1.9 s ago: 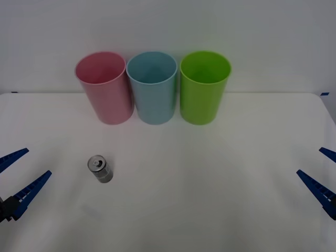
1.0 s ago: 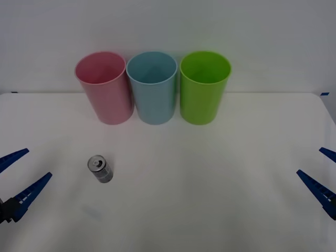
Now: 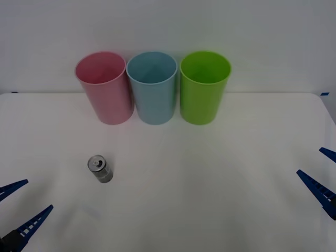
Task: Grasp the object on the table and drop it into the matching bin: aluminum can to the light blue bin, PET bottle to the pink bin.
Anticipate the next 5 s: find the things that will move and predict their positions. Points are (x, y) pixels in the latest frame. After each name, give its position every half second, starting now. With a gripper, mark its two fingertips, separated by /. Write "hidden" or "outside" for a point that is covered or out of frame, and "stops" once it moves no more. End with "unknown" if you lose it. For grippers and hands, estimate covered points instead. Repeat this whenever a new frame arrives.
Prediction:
robot's left gripper: (50, 206)/(27, 183) (57, 208)/(33, 186) (68, 203)/(44, 183) (81, 195)/(57, 178) (89, 190)/(65, 173) (97, 187)/(74, 170) (107, 183)/(84, 167) (114, 177)/(92, 161) (120, 175)/(99, 160) (117, 172)/(101, 161) (110, 167)/(108, 166)

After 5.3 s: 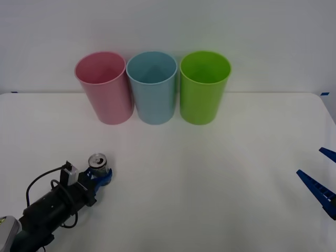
aluminum can: (100, 169) (90, 162) (81, 157) (75, 139) (73, 117) (72, 92) (80, 70) (104, 54) (119, 41) (129, 33) (136, 30)
robot's left gripper: (109, 167)/(108, 166) (100, 160)/(99, 159) (93, 154)/(91, 153) (88, 136)/(87, 135) (85, 112)/(83, 111) (84, 87)/(82, 86) (91, 66)/(89, 65) (119, 49)/(117, 48) (129, 40)/(127, 40) (140, 29)/(138, 29) (150, 25)/(148, 25)

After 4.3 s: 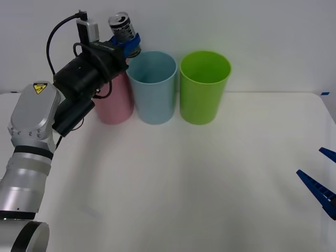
aluminum can: (125, 35) (133, 32) (140, 28) (145, 26) hidden hidden hidden hidden hidden hidden hidden
robot's left gripper: (134, 33)/(132, 33) (146, 27)/(144, 27) (153, 26)/(151, 25) (158, 27)/(148, 23) (166, 29)/(137, 20) (160, 31)/(133, 24) (144, 37)/(119, 32) (132, 49)/(108, 43) (112, 66)/(90, 60) (77, 86)/(57, 77) (59, 112)/(40, 97)

